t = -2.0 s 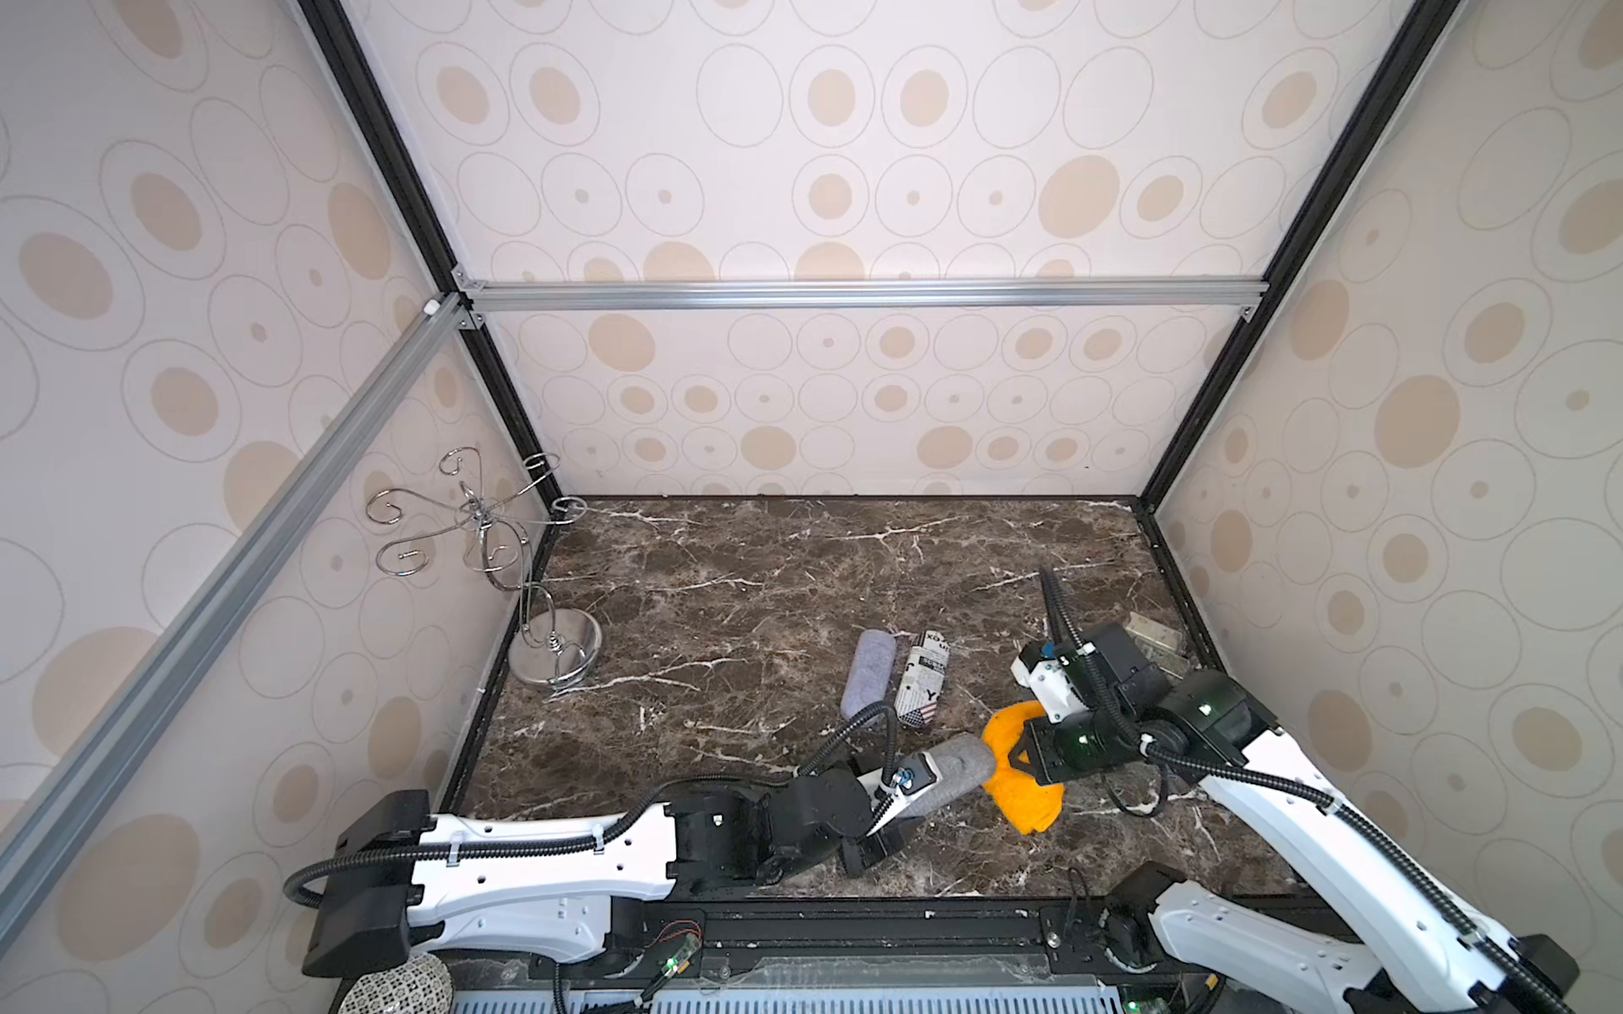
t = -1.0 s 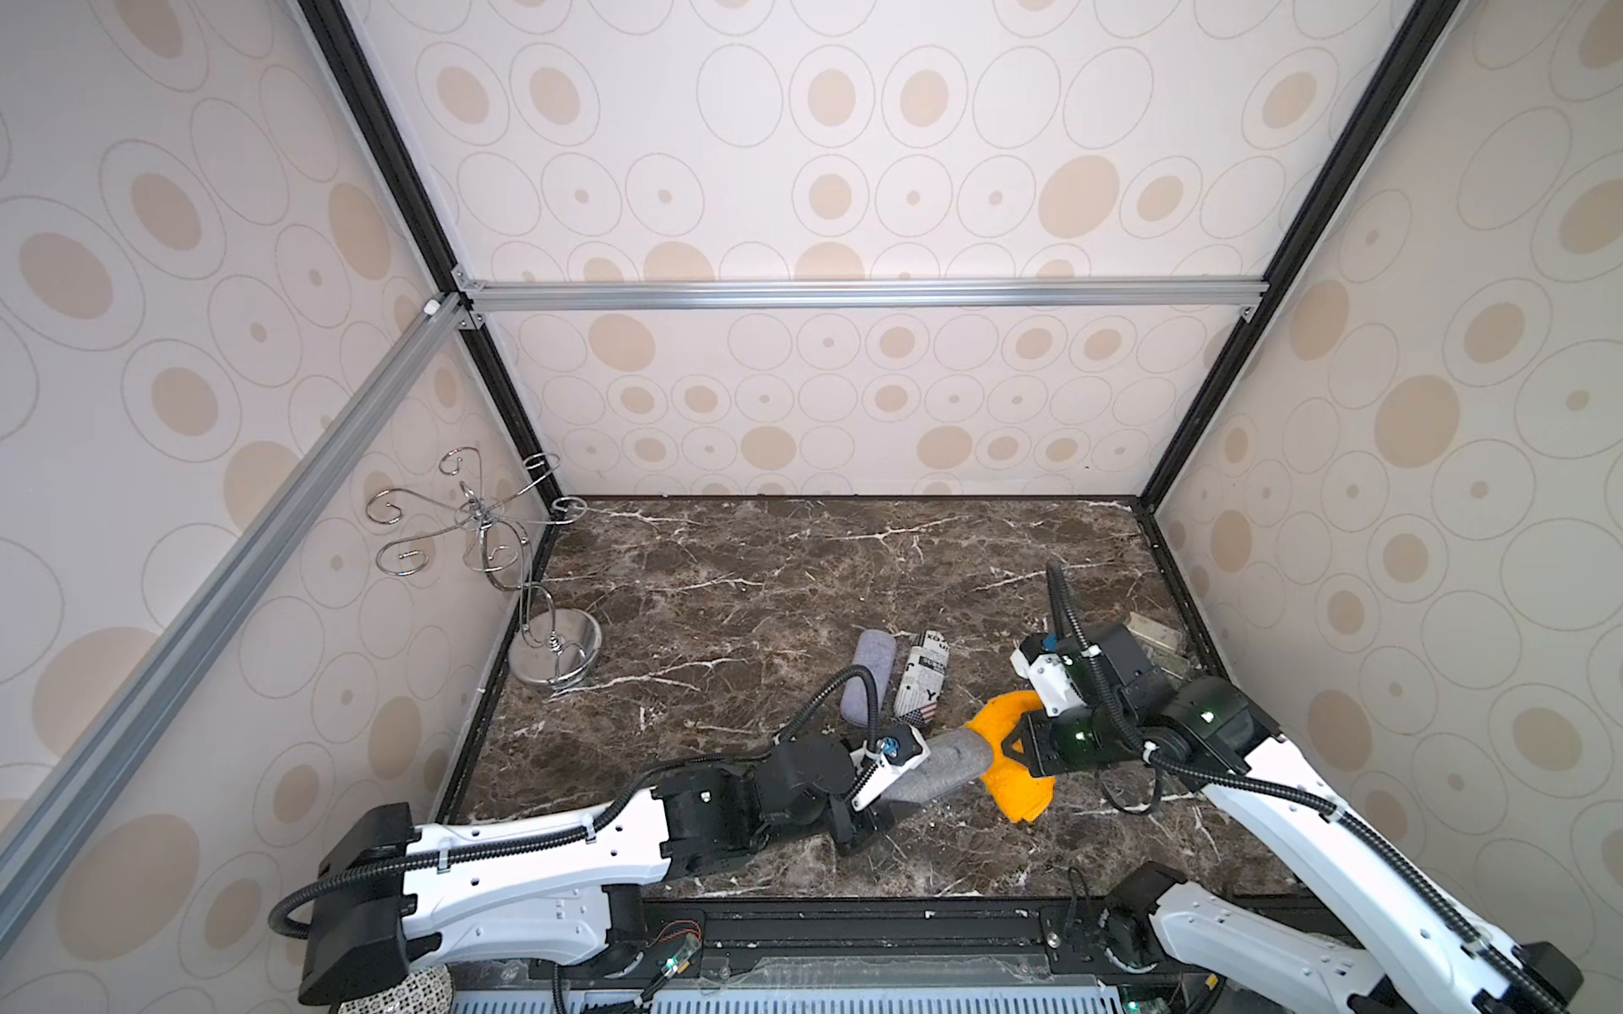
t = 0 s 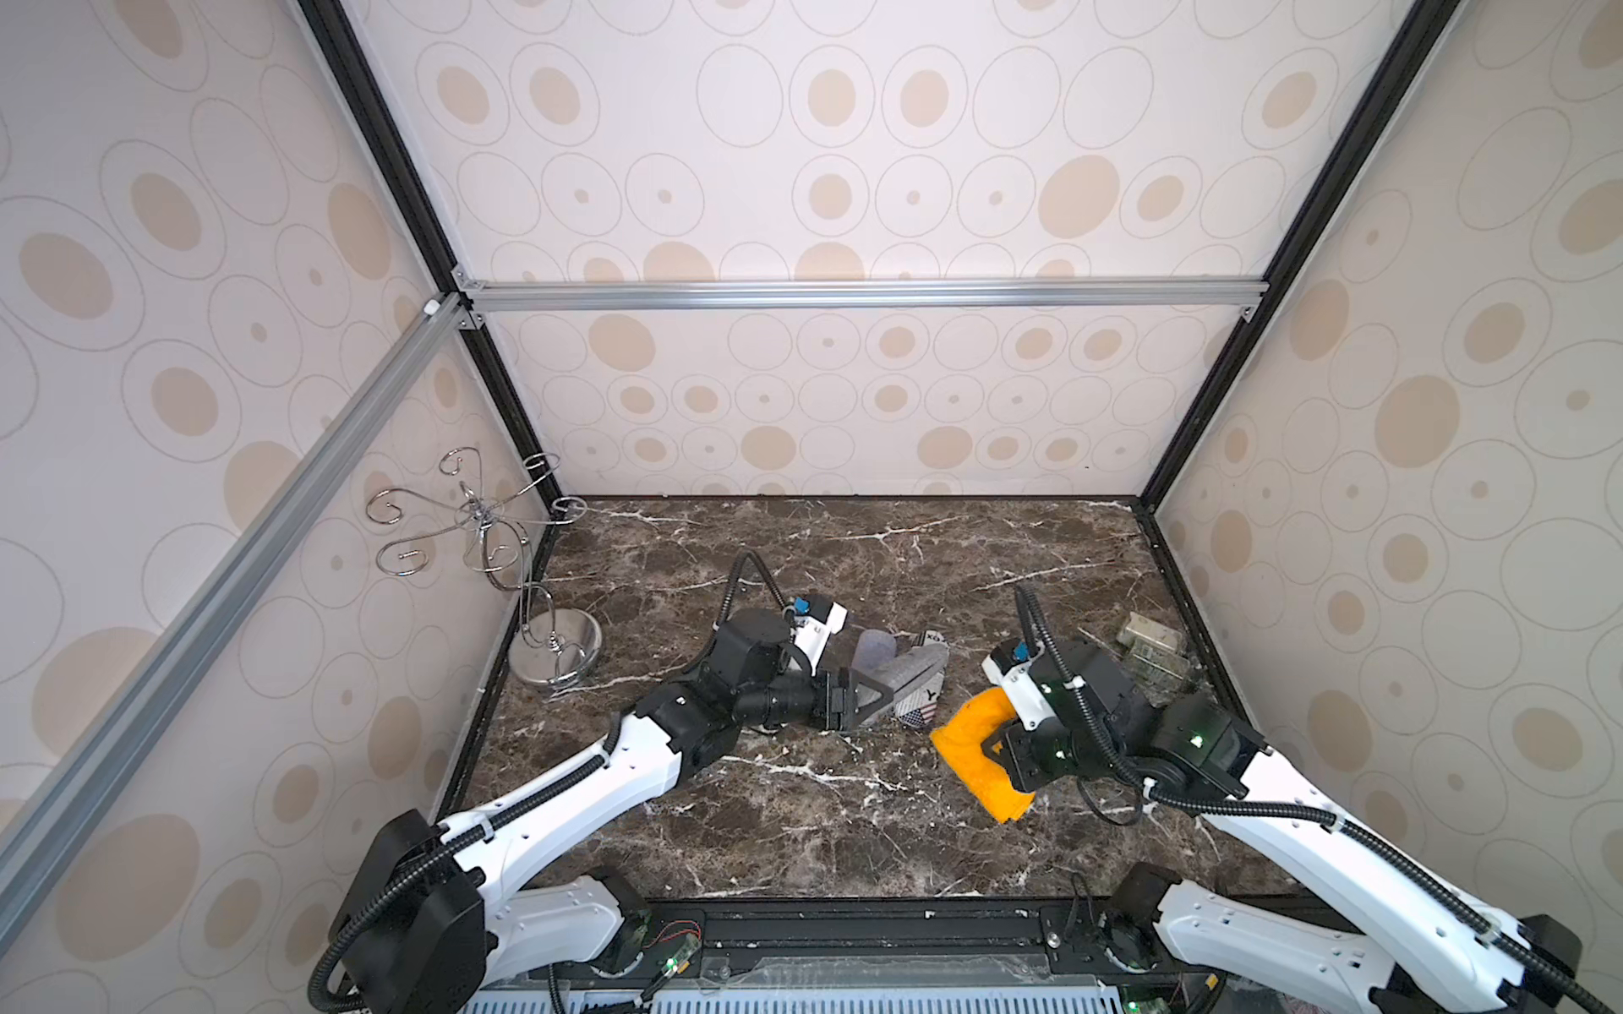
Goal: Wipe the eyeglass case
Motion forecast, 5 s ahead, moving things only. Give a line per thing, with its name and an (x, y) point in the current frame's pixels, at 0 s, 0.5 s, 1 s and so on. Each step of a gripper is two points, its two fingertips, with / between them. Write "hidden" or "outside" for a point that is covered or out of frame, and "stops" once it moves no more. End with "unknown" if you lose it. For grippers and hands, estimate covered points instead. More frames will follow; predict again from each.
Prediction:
grey eyeglass case: (900, 682) (902, 684) (903, 684) (904, 684) (905, 685) (907, 689) (909, 692) (903, 694) (896, 707) (903, 735) (922, 767)
orange cloth: (984, 753) (971, 722) (946, 720) (946, 721) (954, 716) (953, 725) (964, 720) (946, 741) (975, 739) (977, 749) (989, 728)
left gripper: (888, 679)/(893, 700) (893, 681)/(898, 698) (898, 681)/(901, 697) (901, 679)/(904, 697) (903, 680)/(905, 697) (903, 685)/(905, 700) (902, 690)/(904, 705) (886, 695)/(893, 715) (867, 711)/(883, 739) (877, 734)/(899, 763) (897, 759)/(915, 792)
right gripper: (981, 743)/(986, 753) (968, 713)/(973, 723) (942, 711)/(947, 721) (942, 711)/(947, 721) (949, 705)/(955, 715) (946, 712)/(951, 722) (958, 708)/(963, 718) (939, 728)/(944, 738) (968, 726)/(973, 736) (969, 736)/(974, 746) (986, 713)/(992, 723)

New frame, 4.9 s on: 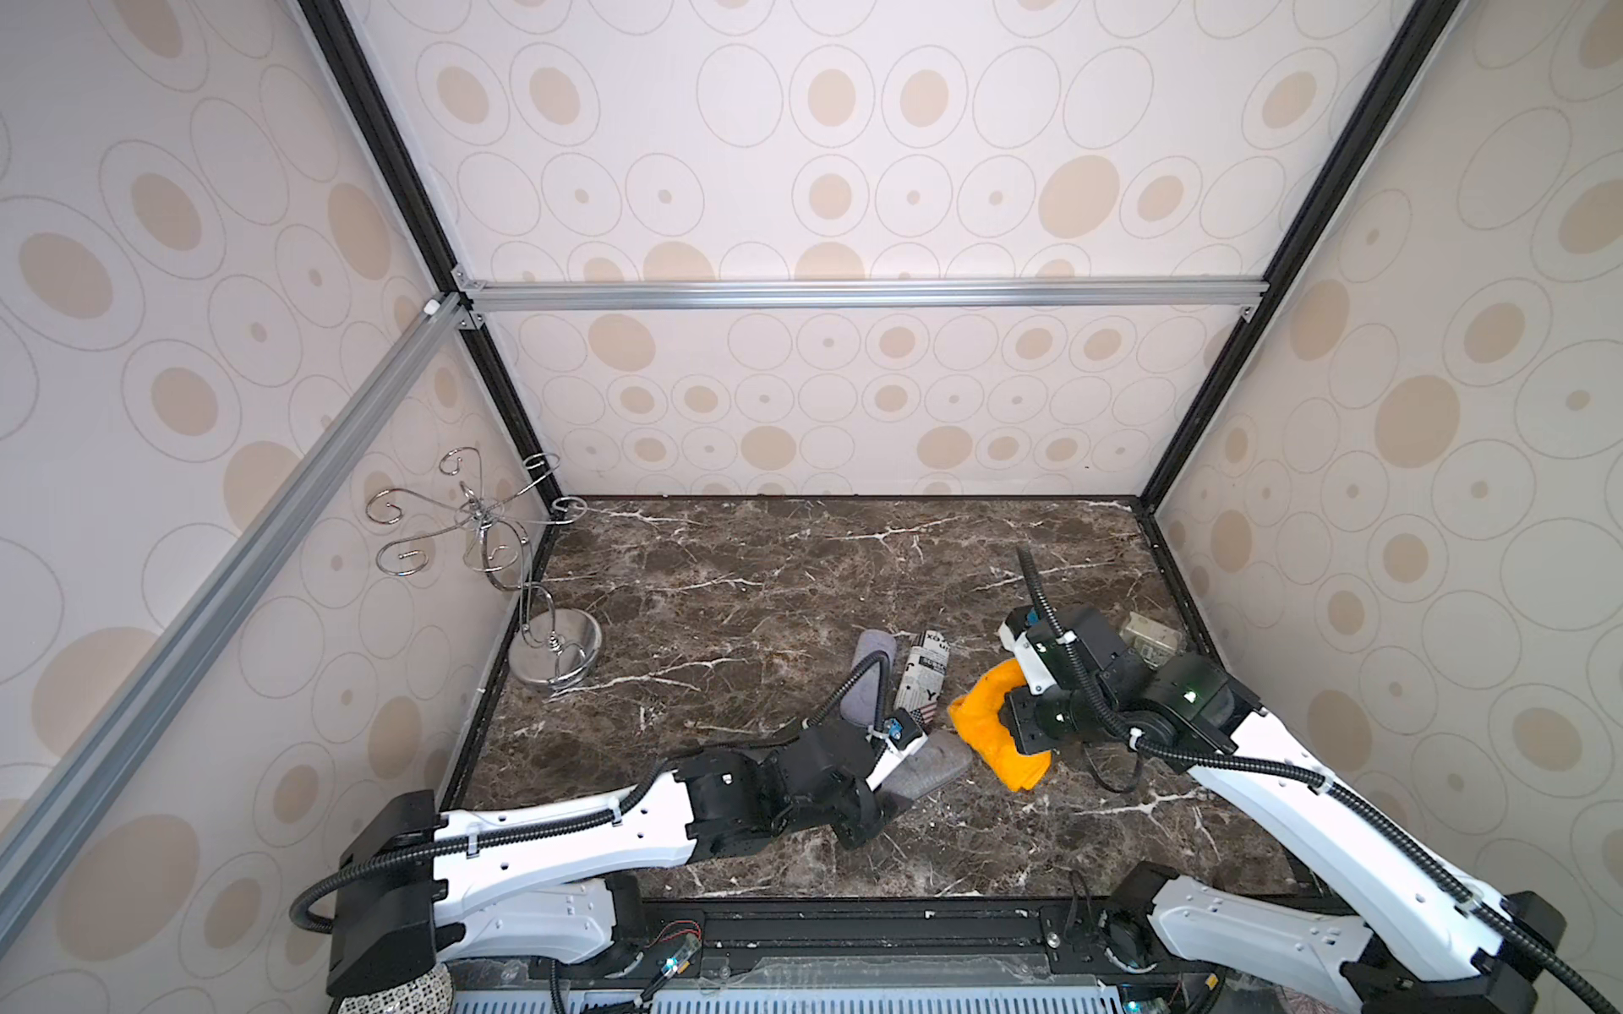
grey eyeglass case: (923, 766) (916, 771) (915, 763) (912, 761) (911, 751) (918, 750) (926, 767) (902, 746) (820, 711) (770, 691) (767, 696)
orange cloth: (1002, 725) (938, 740) (965, 731) (942, 737) (986, 744) (982, 746) (972, 731) (997, 746) (997, 760) (977, 775) (928, 793)
left gripper: (898, 758)/(916, 791) (893, 763)/(913, 796) (892, 757)/(912, 788) (889, 754)/(909, 787) (886, 747)/(905, 780) (891, 747)/(908, 780) (901, 760)/(916, 795) (877, 744)/(897, 774) (800, 713)/(828, 728) (752, 696)/(786, 701) (749, 699)/(784, 704)
right gripper: (999, 710)/(1004, 720) (936, 728)/(941, 738) (963, 721)/(968, 731) (939, 726)/(944, 736) (980, 732)/(985, 742) (973, 733)/(978, 743) (964, 718)/(969, 729) (985, 735)/(990, 745) (989, 746)/(994, 756) (972, 761)/(977, 771) (923, 782)/(928, 792)

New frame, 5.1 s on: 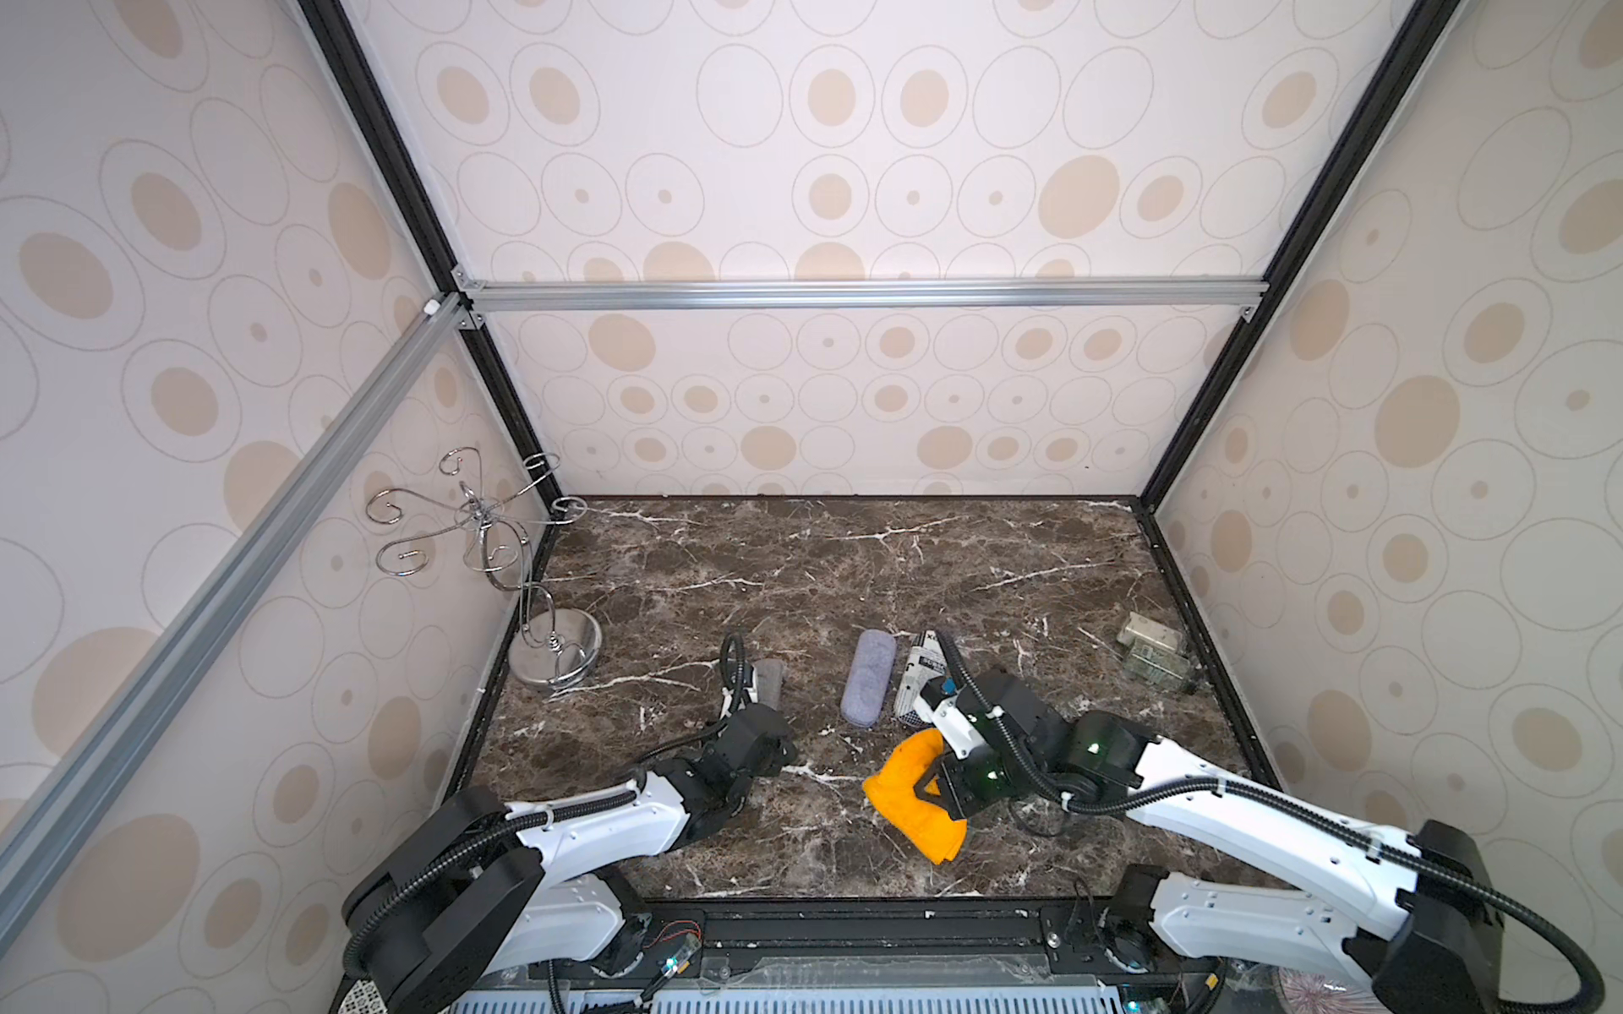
orange cloth: (918, 796) (880, 791) (857, 791) (857, 788) (860, 796) (895, 787) (933, 778) stops
left gripper: (748, 700)/(784, 705) (746, 702)/(781, 707) (748, 702)/(784, 712) (748, 700)/(786, 720) (751, 684)/(786, 720) (693, 682)/(754, 702) (632, 679)/(720, 682) (617, 676)/(706, 679) (609, 669)/(697, 672) (603, 659)/(692, 661) (598, 648)/(687, 651)
right gripper: (913, 786)/(918, 796) (875, 778)/(880, 788) (849, 778)/(855, 788) (842, 776)/(849, 791) (877, 743)/(898, 801) (953, 713)/(996, 748) (1035, 682)/(1101, 692) (1043, 660)/(1115, 667) (1058, 662)/(1131, 669) (1048, 652)/(1125, 659) (1038, 643)/(1118, 648)

